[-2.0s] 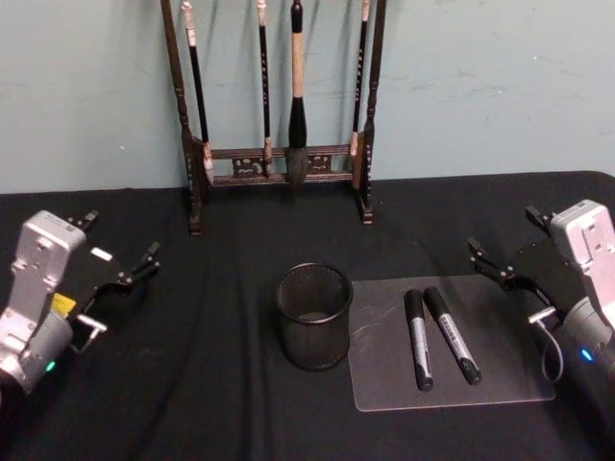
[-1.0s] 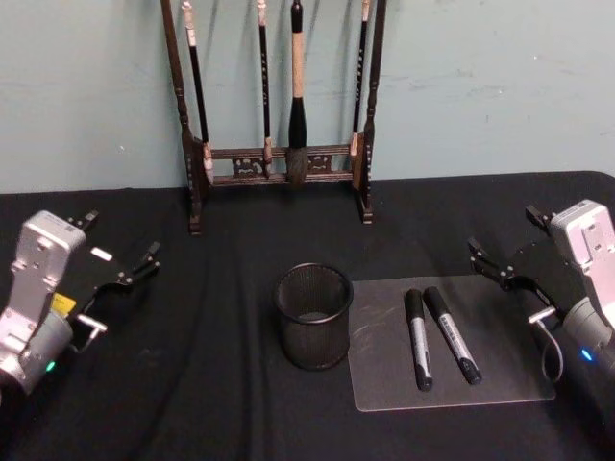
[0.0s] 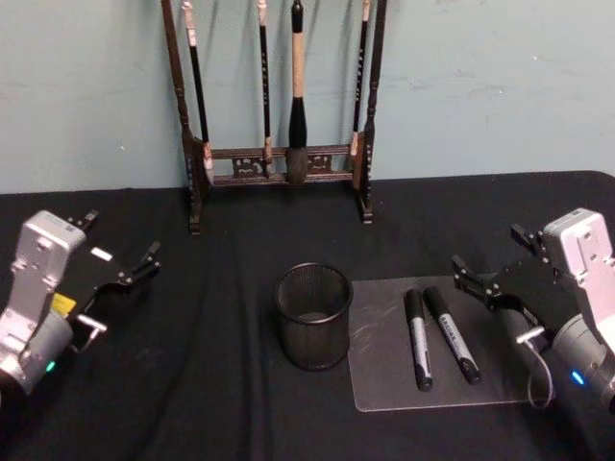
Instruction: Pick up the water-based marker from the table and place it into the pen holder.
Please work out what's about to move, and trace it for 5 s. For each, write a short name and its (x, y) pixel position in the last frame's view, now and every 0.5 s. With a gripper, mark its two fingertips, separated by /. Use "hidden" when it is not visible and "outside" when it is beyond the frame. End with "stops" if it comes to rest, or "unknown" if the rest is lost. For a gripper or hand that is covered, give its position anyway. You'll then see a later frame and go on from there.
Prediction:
robot's right gripper: (459, 262)/(516, 232) (468, 285)/(525, 257) (457, 322)/(511, 293) (452, 337)/(504, 309) (450, 327)/(502, 301) (446, 331)/(496, 305) (445, 333)/(495, 308) (443, 336)/(493, 311) (443, 338)/(493, 313) (446, 335)/(488, 314) (458, 329)/(477, 320)

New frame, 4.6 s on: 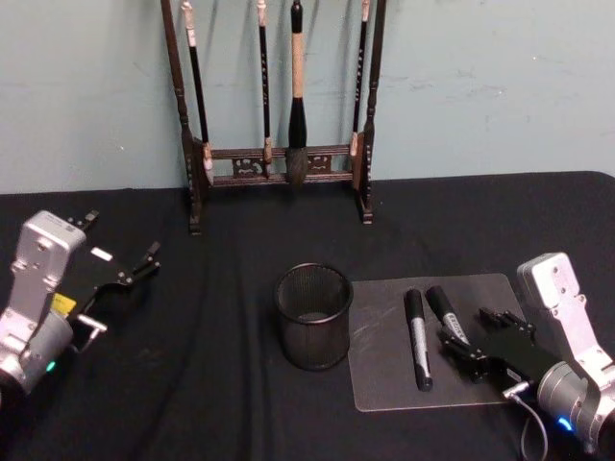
black marker with white label: (457, 332) (463, 330) (466, 324) (461, 299) (446, 264) (400, 246) (356, 232) (316, 235) (295, 242) (290, 249) (285, 264)
robot's right gripper: (448, 334)/(485, 315) (461, 328)/(474, 321) (463, 327)/(473, 322) (454, 295)/(464, 290) (440, 255)/(451, 249) (392, 235)/(401, 228) (342, 229)/(351, 220) (309, 231)/(317, 222) (286, 238)/(294, 229) (284, 246)/(292, 237) (284, 248)/(292, 239)

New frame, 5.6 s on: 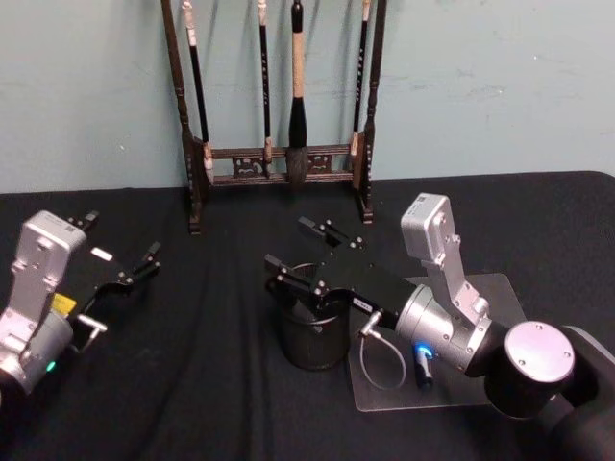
robot's right gripper: (271, 258)/(301, 226) (267, 265)/(307, 221) (299, 259)/(342, 218) (350, 260)/(402, 227) (385, 278)/(440, 251) (391, 308)/(445, 284) (396, 331)/(449, 309) (396, 342)/(448, 322) (395, 345)/(446, 323) stops

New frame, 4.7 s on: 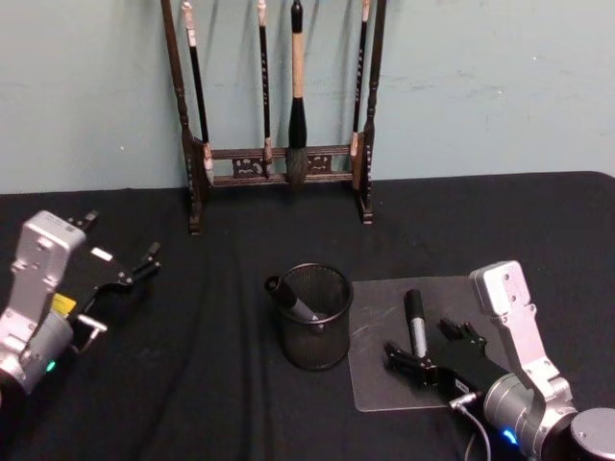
black marker with white label: (419, 340) (419, 340) (419, 337) (412, 329) (401, 274) (378, 244) (338, 243) (309, 247) (298, 263) (306, 303) (306, 303)
robot's right gripper: (394, 347)/(445, 325) (399, 344)/(440, 327) (415, 339)/(427, 334) (408, 329)/(419, 324) (395, 275)/(406, 269) (370, 243)/(380, 236) (332, 233)/(343, 226) (300, 248)/(310, 239) (289, 252)/(298, 243) (278, 259)/(308, 232) (273, 267)/(318, 226)

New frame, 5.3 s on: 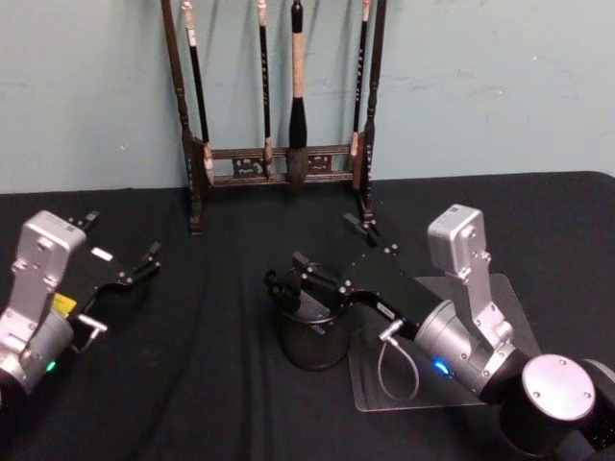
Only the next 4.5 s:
robot's right gripper: (298, 257)/(346, 221) (347, 245)/(400, 216) (374, 253)/(427, 231) (370, 270)/(421, 248) stops

